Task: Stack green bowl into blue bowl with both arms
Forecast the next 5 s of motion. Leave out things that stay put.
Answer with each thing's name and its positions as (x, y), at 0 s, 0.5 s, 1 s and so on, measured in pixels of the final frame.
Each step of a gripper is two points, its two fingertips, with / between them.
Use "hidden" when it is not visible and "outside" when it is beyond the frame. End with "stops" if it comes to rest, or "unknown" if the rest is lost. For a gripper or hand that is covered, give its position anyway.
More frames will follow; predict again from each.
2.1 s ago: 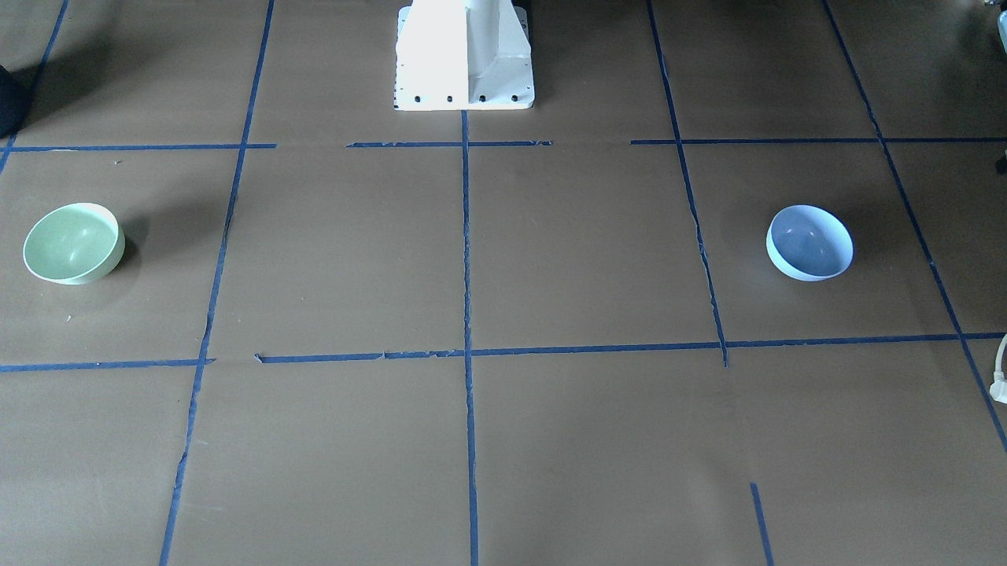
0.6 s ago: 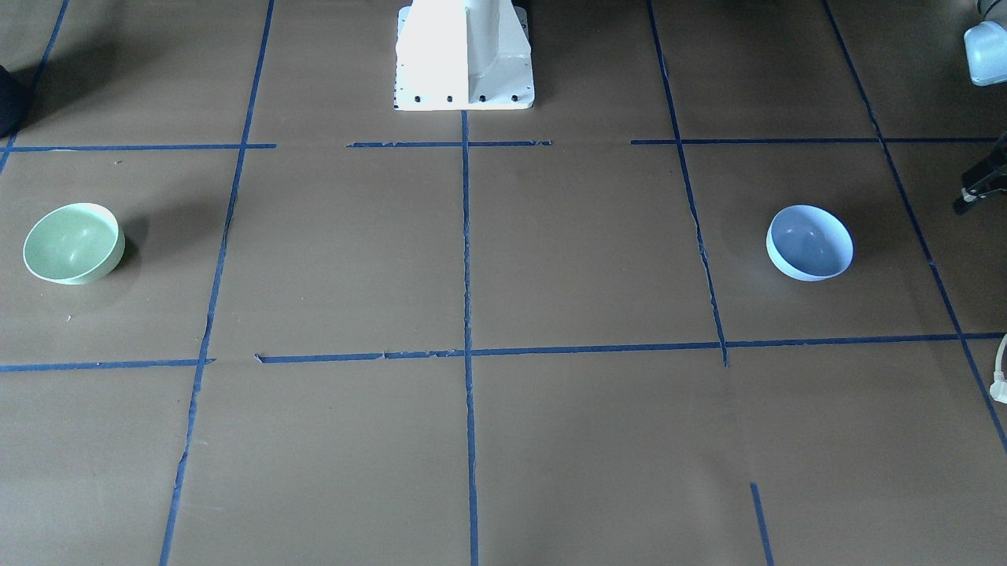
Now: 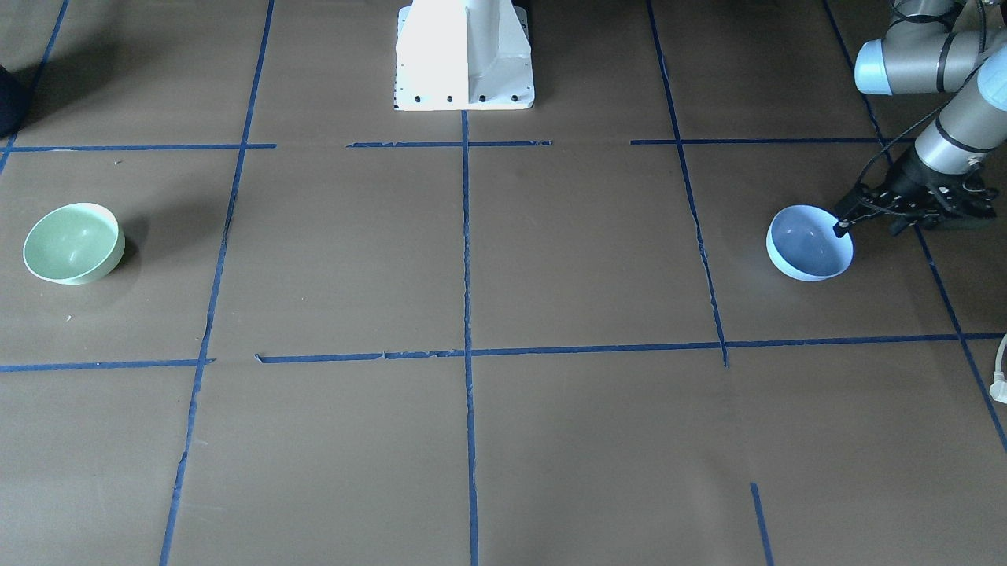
blue bowl: (809, 242) (797, 239) (785, 236) (675, 234) (538, 232) (483, 241) (463, 248) stops
robot's left gripper: (891, 238)/(840, 238) (865, 242)/(826, 244) (831, 242)/(829, 242) (732, 239)/(729, 239) (556, 229)/(553, 229) (502, 244)/(500, 244) (504, 247)/(500, 248) (577, 224)/(525, 228) (844, 220)/(776, 210) outside outside

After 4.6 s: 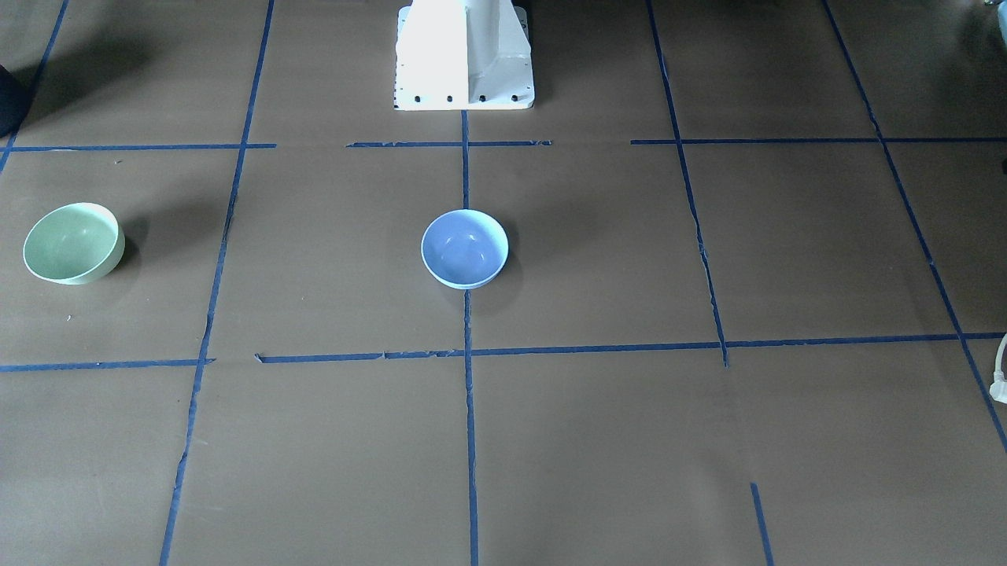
green bowl: (74, 244) (74, 244) (86, 245) (122, 251) (159, 256) (238, 253) (352, 245) (459, 238) stops
robot's right gripper: outside (10, 257)/outside (57, 244)/(5, 253) (62, 245)/(45, 249) (84, 259)/(81, 259) (264, 254)/(261, 254) (407, 234)/(405, 234) (424, 231)/(421, 230) (427, 232)/(421, 231) (436, 245)/(394, 237) (295, 297)/(231, 295)

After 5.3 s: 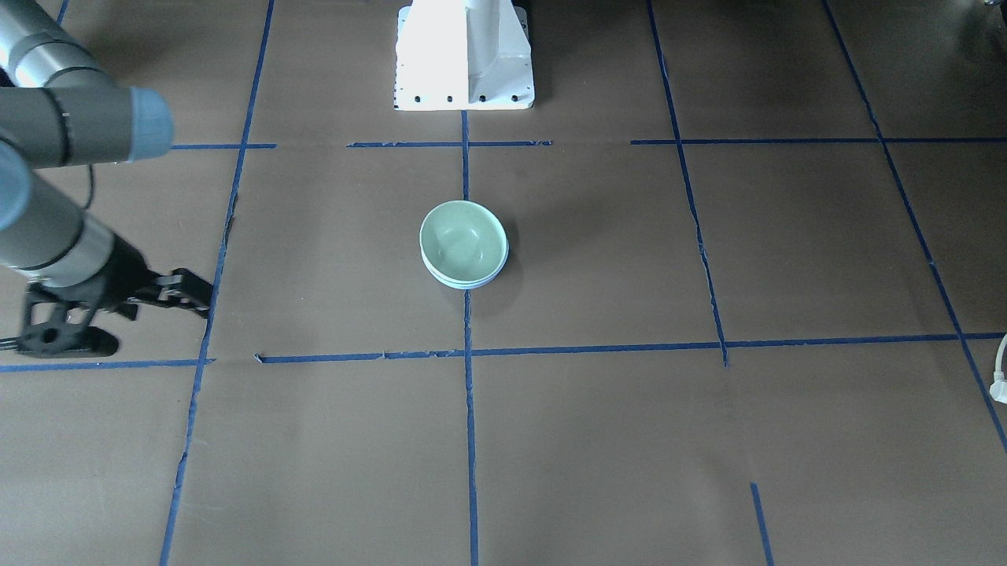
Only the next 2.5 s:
robot's right gripper: (130, 314)/(59, 322) outside outside outside stops

